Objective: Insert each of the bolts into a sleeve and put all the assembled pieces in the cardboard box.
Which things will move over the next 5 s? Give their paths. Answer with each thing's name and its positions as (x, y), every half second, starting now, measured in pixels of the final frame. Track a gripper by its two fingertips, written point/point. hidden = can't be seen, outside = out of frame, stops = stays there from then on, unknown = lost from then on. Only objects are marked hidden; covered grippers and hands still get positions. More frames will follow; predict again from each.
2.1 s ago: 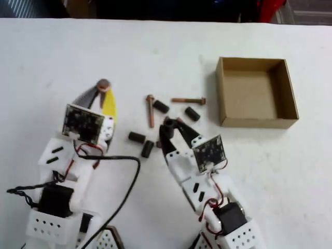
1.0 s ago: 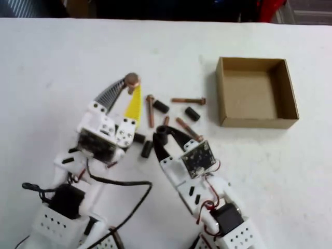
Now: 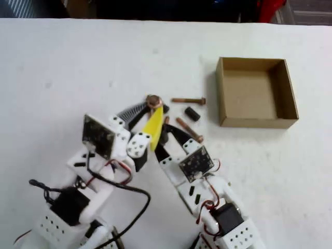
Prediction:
copper flange bolt: (153, 105) (153, 104) (153, 105) (153, 105) (156, 106) (157, 107) (158, 113) (159, 117) (161, 120) (163, 126) (164, 131)
left gripper: (148, 103)/(161, 106) (148, 102)/(162, 105) (148, 103)/(162, 105) (148, 104)/(161, 106) (150, 104)/(164, 106) (152, 105)/(165, 107) (153, 111)/(165, 112) (153, 113)/(170, 117) (155, 114)/(176, 121) (152, 112)/(175, 119) (146, 105)/(168, 113)

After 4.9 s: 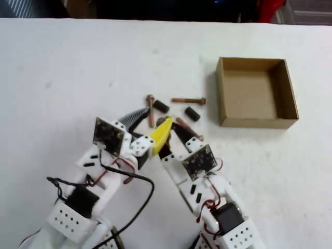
copper flange bolt: (164, 131) (164, 131) (192, 120) (216, 119) hidden hidden hidden (232, 96) hidden hidden (229, 95)
black sleeve: (164, 131) (164, 132) (192, 122) (216, 118) hidden hidden hidden (231, 90) hidden hidden (228, 90)
left gripper: (149, 109)/(171, 117) (132, 90)/(156, 96) (91, 95)/(94, 97) (88, 116)/(92, 116) (86, 120)/(90, 121) stops
right gripper: (157, 129)/(170, 124) (157, 129)/(170, 124) (186, 122)/(200, 119) (217, 103)/(231, 100) (232, 86)/(243, 84) (234, 88)/(246, 86) (234, 95)/(246, 93) (232, 91)/(250, 89) (227, 75)/(246, 72) (227, 59)/(246, 56) (229, 54)/(248, 50)

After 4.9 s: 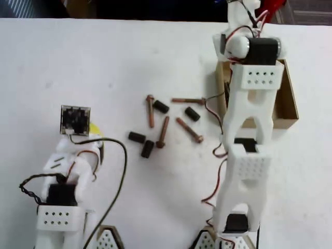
right gripper: (232, 49)/(251, 47) (219, 71)/(237, 65) (206, 93)/(224, 83) (189, 106)/(204, 97) (186, 110)/(200, 100) (186, 110)/(200, 101) (188, 112)/(201, 104) (189, 116)/(200, 108) (189, 117)/(198, 109) (191, 114)/(198, 107) (197, 97)/(205, 90)

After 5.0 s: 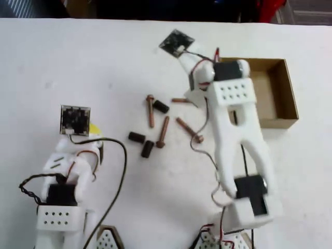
black sleeve: hidden hidden hidden (220, 126) (214, 129) (209, 133) (215, 132) stops
left gripper: (87, 122)/(90, 122) (87, 122)/(90, 122) (87, 122)/(91, 123) (93, 124)/(97, 124) (103, 126)/(107, 128) (111, 123)/(119, 126) (132, 110)/(145, 114) (145, 102)/(160, 107) (151, 102)/(167, 108) (150, 104)/(165, 109) (143, 104)/(158, 107)
right gripper: (197, 97)/(205, 90) (207, 87)/(218, 80) (221, 98)/(233, 92) (214, 127)/(226, 123) (208, 130)/(220, 126) (203, 134)/(215, 130) (209, 133)/(221, 130) stops

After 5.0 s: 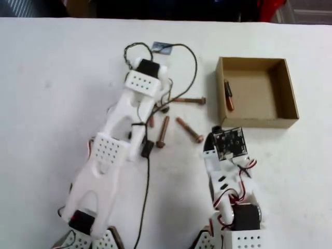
copper flange bolt: (151, 110) (151, 110) (151, 110) (149, 110) (146, 110) (142, 111) (130, 116) (110, 125) stops
left gripper: (143, 104)/(158, 107) (143, 104)/(158, 106) (143, 106)/(157, 106) (143, 106)/(154, 106) (143, 106)/(150, 107) (139, 108)/(146, 109) (127, 112)/(134, 114) (107, 121)/(114, 122) stops

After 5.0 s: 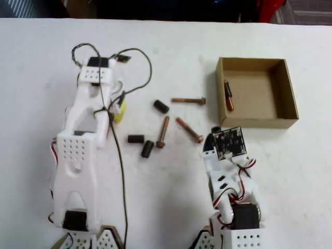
black sleeve: (216, 133) (216, 133) (216, 133) (216, 133) (200, 134) (185, 135) (173, 136) (162, 138) (162, 137) (165, 135) (162, 132)
copper flange bolt: (110, 123) (114, 114) hidden hidden hidden hidden hidden hidden hidden (133, 110) (133, 104)
left gripper: (108, 119)/(116, 121) (114, 112)/(121, 115) (116, 113)/(122, 115) (117, 100)/(124, 102) (110, 87)/(117, 90) (109, 90)/(117, 93) (116, 103)/(124, 106) (122, 115)/(130, 119) (126, 112)/(136, 115) (128, 105)/(141, 108) (126, 100)/(140, 101)
right gripper: (210, 134)/(223, 131) (210, 134)/(223, 131) (210, 134)/(223, 131) (210, 134)/(223, 131) (193, 136)/(206, 131) (178, 137)/(190, 131) (167, 137)/(179, 132) (155, 138)/(168, 132) (156, 137)/(168, 131) (159, 135)/(171, 130) (155, 131)/(168, 126)

